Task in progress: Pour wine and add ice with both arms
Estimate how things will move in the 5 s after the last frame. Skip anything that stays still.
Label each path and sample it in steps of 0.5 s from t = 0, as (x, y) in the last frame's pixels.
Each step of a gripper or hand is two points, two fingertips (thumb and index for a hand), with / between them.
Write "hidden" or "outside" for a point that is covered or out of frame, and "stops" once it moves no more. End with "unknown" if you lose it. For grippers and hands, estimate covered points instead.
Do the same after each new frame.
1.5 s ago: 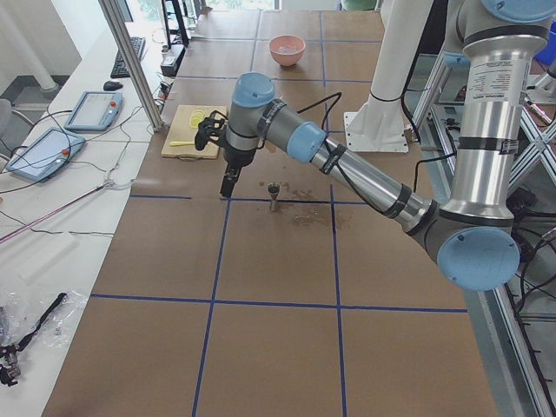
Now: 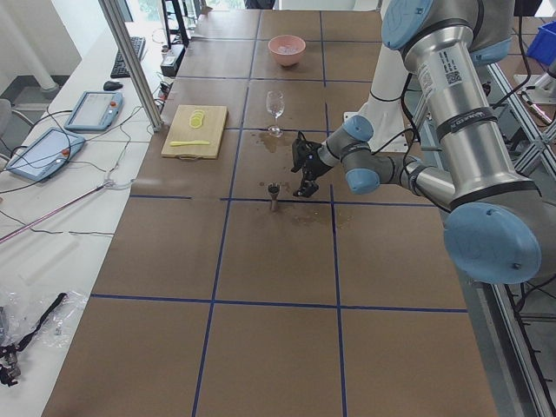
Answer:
steel jigger: (274, 197) (274, 197) (274, 197) (274, 197) (274, 197) (274, 197) (274, 197) (273, 194) (271, 188) (263, 168) (256, 141)
hand on the left: outside outside outside outside outside outside outside outside (64, 4)/(60, 6) (50, 32)/(45, 36) (46, 35)/(43, 39)
robot's left gripper: (294, 195)/(292, 173) (301, 199)/(298, 179) (289, 200)/(288, 181) (280, 205)/(279, 187) (276, 206)/(275, 189) (274, 206)/(273, 191) (272, 205)/(272, 194) (270, 201)/(270, 197) (268, 194)/(268, 190) (260, 173)/(260, 169) (252, 147)/(252, 142)

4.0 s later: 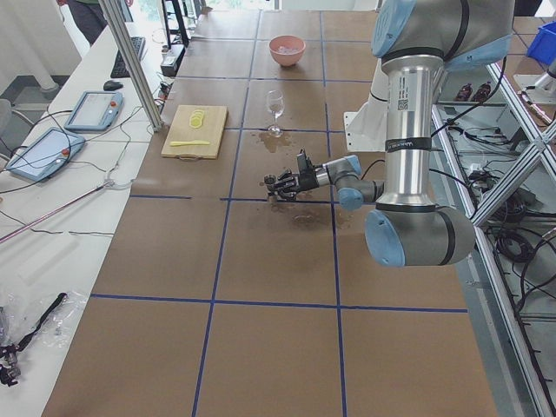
steel jigger: (271, 189) (263, 168) (256, 142) (258, 125) (263, 110) (267, 95) (268, 92) (268, 91) (271, 93) stops
hand on the left: (64, 3)/(61, 5) (50, 31)/(46, 35) (47, 35)/(43, 39) (42, 42)/(38, 46) (36, 51)/(32, 55) (31, 59)/(26, 64) (28, 60)/(24, 66) (27, 59)/(24, 65) (20, 63)/(17, 69) (14, 66)/(11, 72) (15, 64)/(11, 70)
robot's left gripper: (268, 194)/(268, 190) (260, 174)/(260, 169) (252, 147)/(252, 143) (251, 118)/(251, 115) (254, 103)/(256, 100) (263, 97)/(264, 95) (266, 98)/(268, 97) (264, 94)/(266, 95) (268, 96)/(270, 98) stops
robot's right gripper: (270, 3)/outside (270, 3)/outside (270, 4)/(273, 0) (271, 11)/(274, 7) (274, 22)/(277, 17) (280, 27)/(282, 21) stops

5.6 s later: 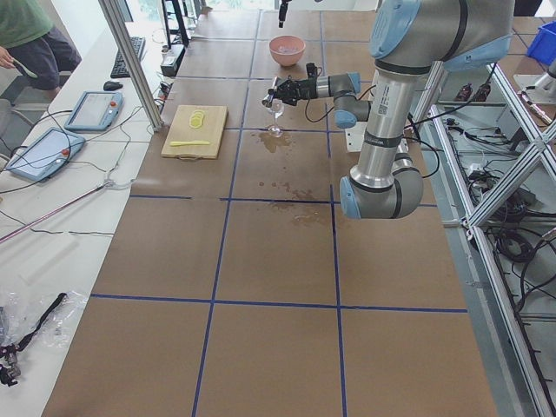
steel jigger: (272, 92) (272, 93) (271, 93) (271, 94) (271, 114) (271, 134) (274, 137) (276, 140) (279, 144) (277, 158) (276, 168)
hand on the left: (16, 62)/(12, 68) (34, 52)/(31, 58) (53, 43)/(50, 48) (72, 33)/(69, 38) outside outside outside outside outside outside outside
robot's left gripper: (268, 93)/(270, 97) (268, 92)/(269, 97) (268, 91)/(269, 95) (267, 94)/(268, 98) (267, 119)/(268, 122) (267, 135)/(268, 138) (270, 139)/(272, 139) (273, 140)/(275, 137) (275, 147)/(276, 144) (273, 158)/(275, 155) (272, 174)/(274, 171)

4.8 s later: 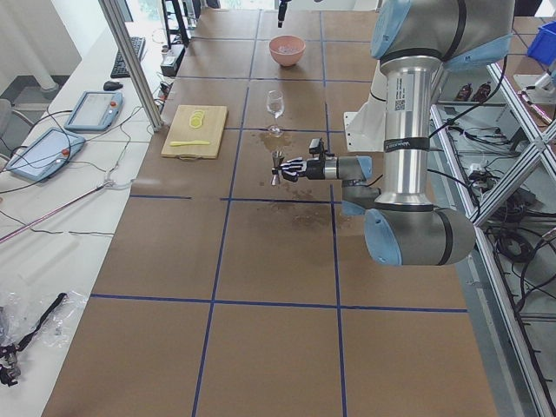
steel jigger: (276, 168) (275, 169) (274, 171) (273, 172) (273, 172) (273, 173) (273, 173) (273, 174) (273, 177) (273, 186) (273, 191)
robot's left gripper: (272, 171)/(274, 168) (272, 175)/(273, 172) (270, 176)/(272, 172) (269, 176)/(270, 172) (268, 176)/(270, 172) (268, 176)/(270, 172) (268, 177)/(270, 173) (268, 177)/(270, 174) (268, 179)/(270, 175) (269, 189)/(269, 185) (269, 196)/(270, 192)
robot's right gripper: (281, 29)/(283, 23) (281, 31)/(283, 24) (283, 37)/(285, 29) (285, 44)/(286, 36) (288, 50)/(288, 41) (286, 53)/(286, 45) (285, 55)/(285, 47) (285, 53)/(284, 51) (284, 52)/(284, 49) (284, 46)/(284, 44) (284, 40)/(283, 38)

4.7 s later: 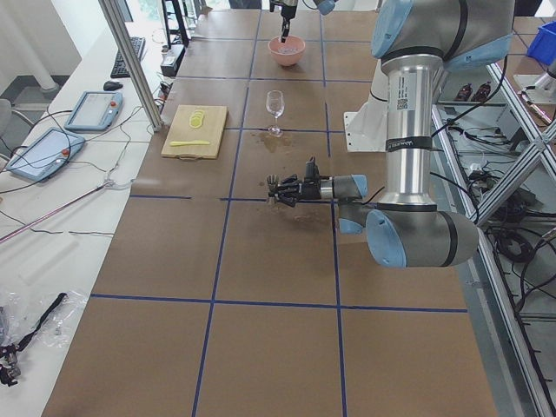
robot's left gripper: (269, 193)/(269, 189) (269, 196)/(270, 192) (269, 197)/(270, 192) (270, 196)/(271, 191) (271, 197)/(272, 192) (271, 197)/(272, 192) (271, 198)/(273, 191) (272, 200)/(274, 189) (275, 203)/(279, 185) (277, 204)/(283, 187) (282, 201)/(288, 184)

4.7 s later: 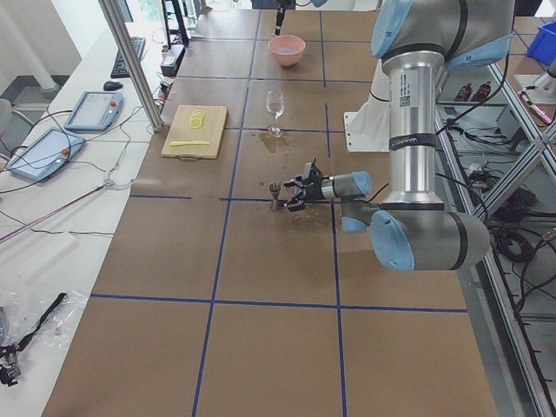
clear ice cube: (277, 36) (275, 39) (273, 42) (273, 54) (274, 69) (275, 84) (277, 88) (278, 96) (275, 109) hidden hidden
robot's left gripper: (279, 204)/(284, 186) (285, 203)/(291, 186) (298, 208)/(305, 191) (307, 207)/(314, 188) (313, 200)/(318, 180) (313, 193)/(316, 172) (310, 184)/(313, 162) (309, 179)/(311, 158) (308, 177)/(311, 156) (291, 175)/(296, 155) (244, 166)/(254, 148)
robot's right gripper: (278, 37)/(278, 36) (276, 36)/(276, 36) (274, 41)/(275, 42) (272, 52)/(272, 53) (272, 68)/(272, 67) (274, 85)/(275, 84) (278, 91)/(279, 91) (279, 92)/(279, 92) (278, 91)/(280, 89) (270, 80)/(275, 78) (269, 67)/(272, 62)

